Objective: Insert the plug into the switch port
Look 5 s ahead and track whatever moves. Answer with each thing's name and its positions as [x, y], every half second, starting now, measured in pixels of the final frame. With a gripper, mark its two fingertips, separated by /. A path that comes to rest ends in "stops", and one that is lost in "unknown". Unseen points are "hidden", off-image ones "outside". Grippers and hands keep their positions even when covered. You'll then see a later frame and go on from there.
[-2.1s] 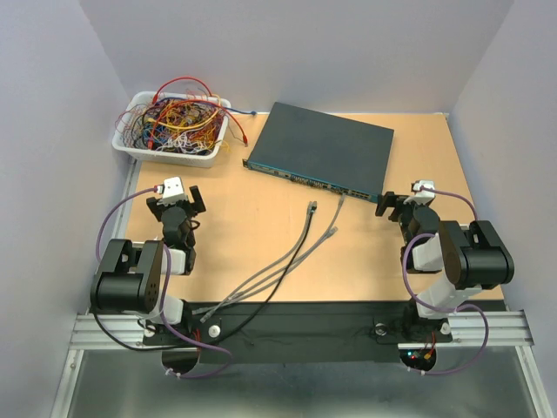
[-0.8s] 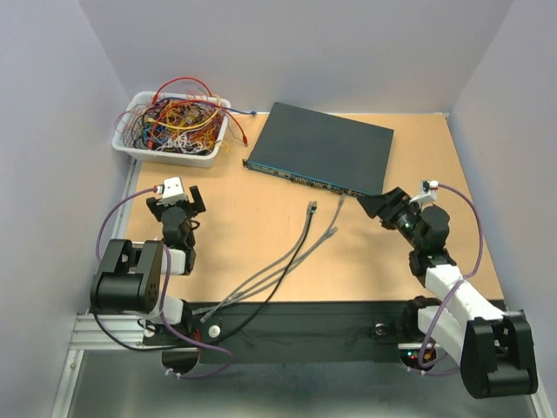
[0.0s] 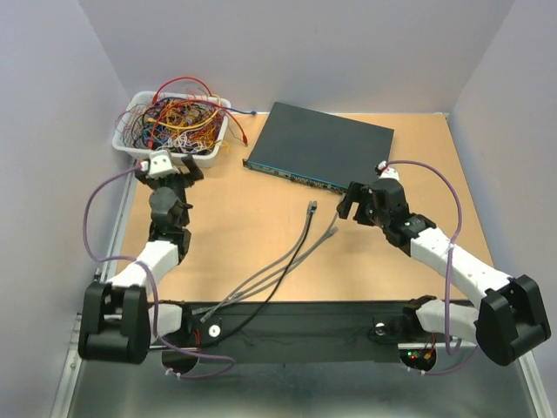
black network cable: [241, 326] [241, 326] [241, 326] [241, 326] [241, 326] [241, 326] [244, 326] [251, 326] [253, 325] [255, 324] [262, 324]
robot's left gripper: [158, 160]/[187, 153] [255, 165]/[273, 164] [294, 219]/[304, 221] [306, 224]/[313, 227] [306, 227]/[312, 229] [308, 228]/[308, 228] [318, 209]/[318, 209] [323, 216]/[323, 216] [328, 209]/[328, 209] [329, 209]/[329, 209] [321, 214]/[332, 215]
robot's right gripper: [338, 206]/[362, 211] [338, 208]/[362, 213] [353, 201]/[378, 207] [356, 201]/[382, 206] [356, 200]/[383, 206] [356, 201]/[382, 206] [337, 192]/[357, 196] [331, 179]/[342, 184] [329, 182]/[337, 186] [332, 183]/[333, 184] [339, 192]/[341, 193]

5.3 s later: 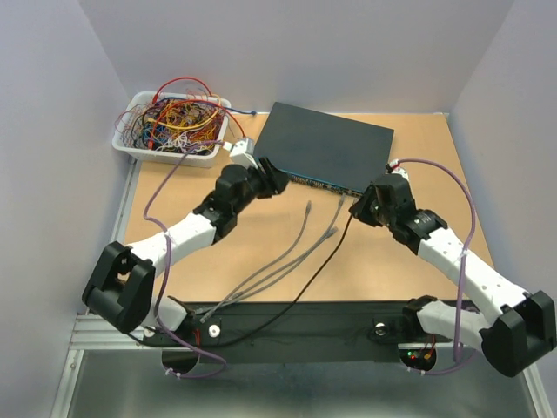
robot's left gripper: [278, 178]/[291, 176] [240, 144]/[251, 141] [247, 137]/[258, 135] [247, 161]/[257, 159] [247, 162]/[257, 160] [249, 169]/[258, 167] stops
robot's right gripper: [352, 207]/[354, 209] [358, 213]/[361, 214] [350, 205]/[353, 206] [355, 200]/[357, 201] [353, 201]/[356, 202] [350, 202]/[353, 202] [349, 202]/[352, 203] [338, 193]/[340, 194] [344, 199]/[347, 200] [348, 203]/[351, 204] [349, 202]/[352, 203]

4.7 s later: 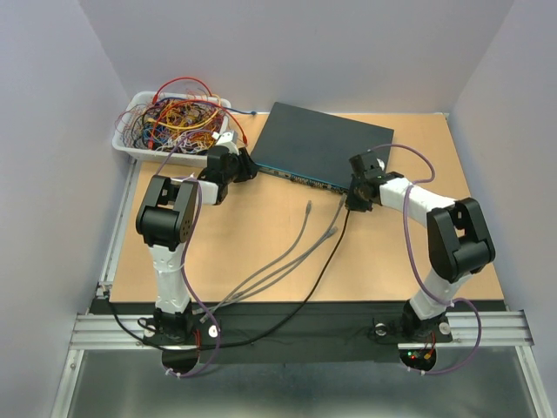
black network cable: [268, 332] [268, 327] [268, 325] [269, 324] [269, 323] [269, 323] [269, 322] [270, 322] [280, 323] stops
robot's right gripper: [349, 206]/[351, 207] [350, 199]/[352, 200] [352, 200]/[355, 201] [352, 199]/[354, 200] [352, 198]/[355, 198] [353, 198]/[356, 199] [353, 196]/[356, 197] [356, 194]/[358, 195] [365, 186]/[370, 188] [362, 185]/[374, 190] [364, 198]/[365, 198]

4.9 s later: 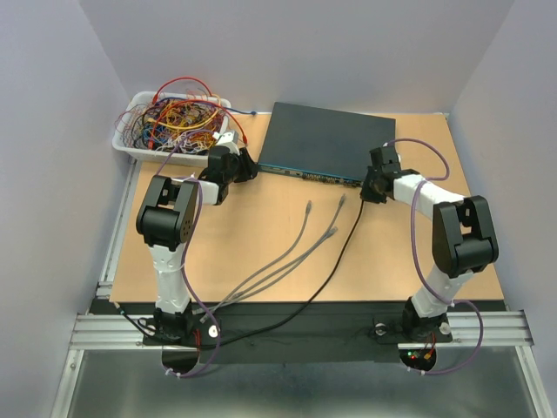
black network cable: [281, 323] [281, 323] [281, 323] [285, 320] [286, 319] [286, 319] [287, 321] [289, 331] stops
robot's left gripper: [249, 169]/[259, 168] [249, 169]/[259, 168] [249, 169]/[259, 168] [249, 169]/[259, 168] [249, 170]/[259, 168] [251, 169]/[261, 168] [254, 170]/[264, 169] [247, 170]/[257, 168] [246, 183]/[262, 181] [278, 202]/[290, 204] [300, 216]/[311, 219]
robot's right gripper: [364, 198]/[365, 198] [365, 199]/[365, 199] [366, 198]/[366, 198] [376, 173]/[376, 173] [381, 159]/[398, 167] [395, 158]/[410, 168] [384, 160]/[397, 169] [375, 171]/[389, 180] [373, 173]/[394, 182] [375, 171]/[396, 181] [370, 184]/[391, 193]

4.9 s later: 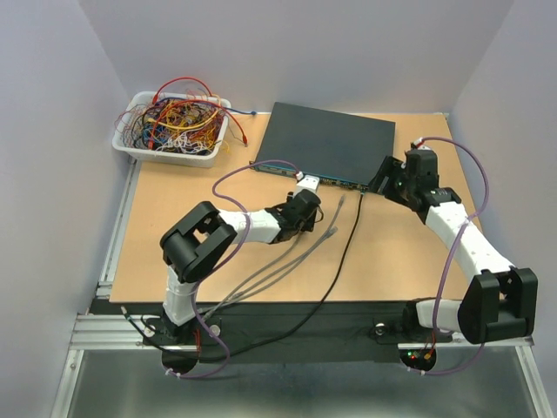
grey network cable: [265, 268] [265, 267] [252, 253] [261, 263] [262, 263] [262, 262] [264, 260] [263, 263] [263, 263] [263, 264] [258, 259]
robot's left gripper: [299, 216]/[310, 219] [305, 217]/[305, 217] [297, 195]/[297, 195] [309, 210]/[309, 210] [311, 209]/[311, 209] [306, 202]/[312, 203] [283, 191]/[295, 193] [296, 210]/[307, 215] [303, 211]/[312, 215] [310, 212]/[311, 213] [295, 213]/[297, 214]
robot's right gripper: [371, 184]/[392, 193] [364, 188]/[384, 196] [337, 187]/[345, 191] [315, 192]/[318, 191] [313, 193]/[313, 193] [314, 191]/[314, 191] [316, 189]/[318, 190] [308, 198]/[310, 199] [306, 201]/[308, 202] [306, 201]/[308, 202] [322, 170]/[345, 176]

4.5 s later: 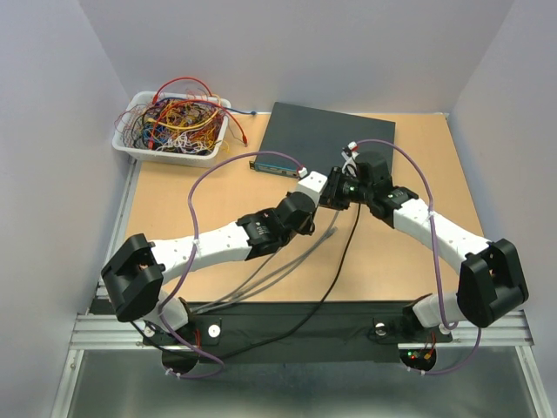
grey network cable: [263, 264] [258, 260] [253, 255] [252, 253] [253, 253] [254, 252] stops
robot's left gripper: [310, 212]/[311, 213] [298, 214]/[300, 214] [292, 207]/[293, 207] [294, 186]/[295, 186] [289, 191]/[290, 192] [290, 187]/[292, 187] stops
robot's right gripper: [306, 201]/[308, 202] [318, 174]/[341, 179] [361, 158]/[383, 169] [360, 163]/[381, 174] [358, 163]/[379, 174] [357, 162]/[377, 173] stops

